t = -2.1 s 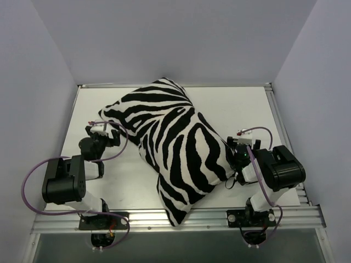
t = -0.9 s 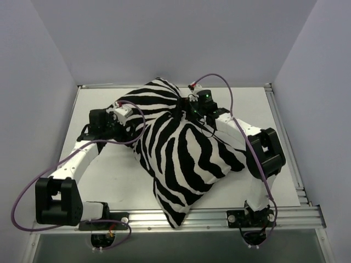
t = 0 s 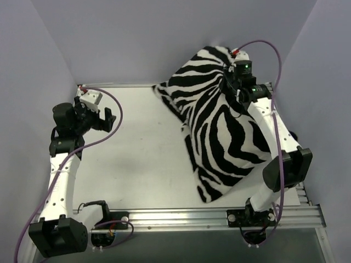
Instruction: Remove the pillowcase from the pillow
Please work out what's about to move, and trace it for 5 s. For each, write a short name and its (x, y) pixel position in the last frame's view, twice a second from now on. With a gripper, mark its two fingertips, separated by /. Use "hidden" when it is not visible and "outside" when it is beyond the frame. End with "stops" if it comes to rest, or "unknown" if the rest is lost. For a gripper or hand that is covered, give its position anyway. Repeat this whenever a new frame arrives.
zebra and grey pillowcase: (220, 125) (204, 123) (178, 150) (180, 144) (192, 124) (186, 105) (188, 105) (186, 104) (188, 106) (205, 120) (209, 126)
robot's left gripper: (98, 109)/(116, 116) (97, 114)/(115, 119) (86, 114)/(103, 117) (109, 107)/(123, 112) (141, 133)/(143, 135) (165, 159)/(165, 172) (105, 108)/(120, 115) (107, 117)/(122, 124) (107, 117)/(121, 124) (157, 119)/(163, 138) (178, 118)/(179, 137)
robot's right gripper: (220, 86)/(222, 86) (173, 112)/(175, 111) (143, 169)/(152, 158) (159, 170)/(170, 163) (202, 135)/(214, 135) (199, 106)/(213, 107) (166, 129)/(183, 133) (136, 144)/(155, 148) (148, 146)/(149, 147) (188, 172)/(189, 172) (204, 179)/(206, 180)

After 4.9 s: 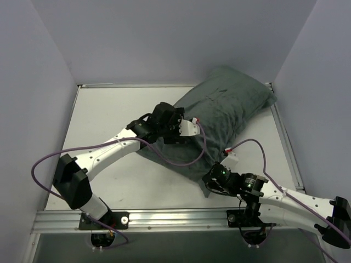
zebra and grey pillowcase: (209, 125) (209, 126) (209, 126) (201, 121) (157, 117) (131, 150) (129, 151) (126, 150) (126, 150) (120, 152) (116, 153)
white pillow: hidden hidden hidden hidden hidden (132, 149) (130, 149) (129, 148) (131, 148) (124, 150) (120, 151)
robot's left gripper: (175, 116)/(177, 135) (185, 113)/(187, 133) (191, 120)/(192, 133) (170, 120)/(170, 120) (144, 127)/(144, 127) (167, 121)/(167, 121) (161, 123)/(161, 123) (153, 128)/(153, 128) (132, 131)/(132, 131) (149, 121)/(159, 138) (168, 137)/(171, 156)
robot's right gripper: (204, 179)/(205, 179) (207, 180)/(209, 180) (209, 180)/(211, 180) (212, 155)/(213, 155) (178, 112)/(180, 112) (214, 85)/(230, 90) (172, 118)/(186, 117) (178, 125)/(180, 125) (198, 125)/(200, 125) (183, 140)/(184, 140) (181, 137)/(182, 138)

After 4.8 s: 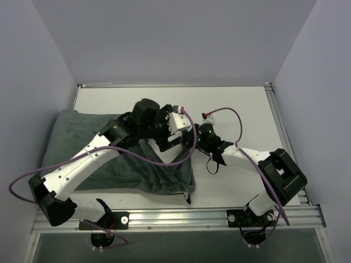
zebra and grey pillowcase: (116, 153) (115, 152) (115, 151) (123, 148) (116, 152) (118, 153) (115, 153) (114, 153) (113, 151) (111, 147) (108, 148)
white pillow: (121, 151) (119, 151) (120, 150) (127, 142) (122, 142) (122, 144) (121, 144) (121, 144) (121, 137) (121, 129) (123, 129)
robot's left gripper: (171, 123)/(177, 143) (169, 135)/(172, 153) (167, 141)/(167, 141) (153, 123)/(153, 123) (149, 112)/(149, 112) (155, 111)/(155, 111) (154, 111)/(154, 111) (154, 110)/(154, 110) (152, 106)/(152, 106) (142, 91)/(142, 91) (131, 85)/(131, 85)
robot's right gripper: (182, 138)/(184, 139) (180, 136)/(181, 137) (187, 135)/(188, 135) (187, 119)/(189, 119) (175, 138)/(181, 139) (202, 118)/(218, 120) (184, 141)/(198, 135) (176, 150)/(182, 146) (175, 146)/(176, 146) (173, 161)/(174, 161) (160, 164)/(167, 165)

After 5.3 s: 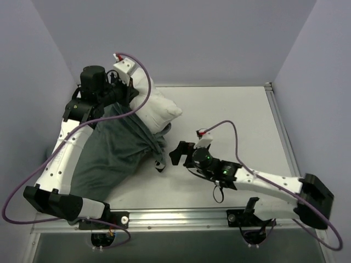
zebra and grey pillowcase: (107, 153) (107, 157) (108, 159) (108, 159) (107, 159) (122, 153) (147, 141) (148, 140) (150, 138) (141, 143) (122, 156)
white pillow: (124, 134) (125, 142) (125, 146) (125, 148) (125, 149) (140, 143) (165, 134) (166, 133) (176, 131) (172, 137) (144, 152)
robot's left gripper: (139, 92)/(139, 92) (157, 109)/(157, 109) (155, 112)/(155, 112) (156, 115)/(156, 115) (155, 118)/(155, 118) (113, 110)/(129, 122) (75, 161)/(88, 173) (94, 174)/(95, 176) (75, 159)/(75, 159) (46, 161)/(46, 161) (49, 138)/(67, 148)
robot's right gripper: (170, 154)/(188, 155) (170, 112)/(191, 105) (156, 123)/(171, 114) (151, 134)/(164, 125) (151, 129)/(153, 128) (186, 128)/(188, 128) (209, 117)/(211, 117) (208, 117)/(210, 118) (227, 110)/(229, 110) (312, 83)/(313, 84) (204, 112)/(221, 114)

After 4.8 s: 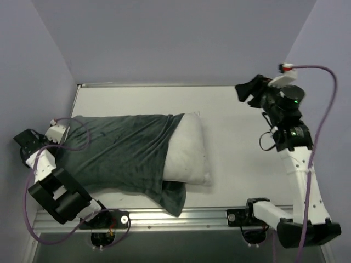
zebra and grey pillowcase: (121, 156) (124, 156) (119, 158) (119, 158) (116, 157) (117, 155) (130, 149) (136, 146) (135, 147) (126, 142) (124, 140)
white pillow: (144, 152) (144, 152) (143, 152) (143, 152) (140, 152) (143, 148) (167, 140) (176, 134) (175, 132) (168, 125) (164, 119)
robot's left gripper: (48, 152)/(50, 153) (68, 115)/(87, 127) (149, 132)/(159, 149) (159, 128)/(170, 144) (161, 135)/(161, 135) (152, 127)/(152, 127) (133, 115)/(133, 115) (136, 118)/(136, 118) (160, 101)/(169, 124) (185, 128)/(186, 152) (189, 135)/(189, 135)
robot's right gripper: (237, 87)/(249, 90) (187, 134)/(203, 136) (181, 135)/(196, 138) (182, 135)/(197, 138) (178, 137)/(192, 140) (179, 136)/(180, 136) (222, 114)/(223, 114) (224, 103)/(227, 103) (207, 105)/(209, 105) (202, 96)/(204, 97) (199, 97)/(201, 97)

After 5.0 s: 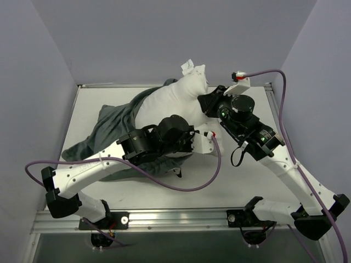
zebra and grey pillowcase: (124, 140) (118, 141) (119, 140) (121, 142) (122, 141) (118, 143) (117, 151) (117, 155) (118, 155) (117, 153) (115, 137)
white pillow: (164, 118) (154, 112) (147, 94) (147, 91) (145, 88) (142, 87) (141, 93) (142, 94) (145, 91) (155, 94) (171, 114)
robot's left gripper: (189, 135)/(189, 135) (165, 98)/(165, 98) (151, 70)/(151, 70) (151, 68)/(151, 68) (147, 56)/(147, 56) (134, 54)/(134, 54) (127, 61)/(127, 61) (149, 68)/(149, 68) (153, 70)/(153, 70) (153, 74)/(165, 85) (85, 91)/(106, 100)
robot's right gripper: (199, 97)/(201, 97) (209, 78)/(232, 84) (154, 135)/(171, 126) (146, 118)/(168, 112) (148, 122)/(150, 121) (137, 152)/(139, 152) (142, 153)/(162, 149) (159, 102)/(184, 99) (146, 92)/(170, 90) (163, 93)/(165, 93) (189, 112)/(191, 112)

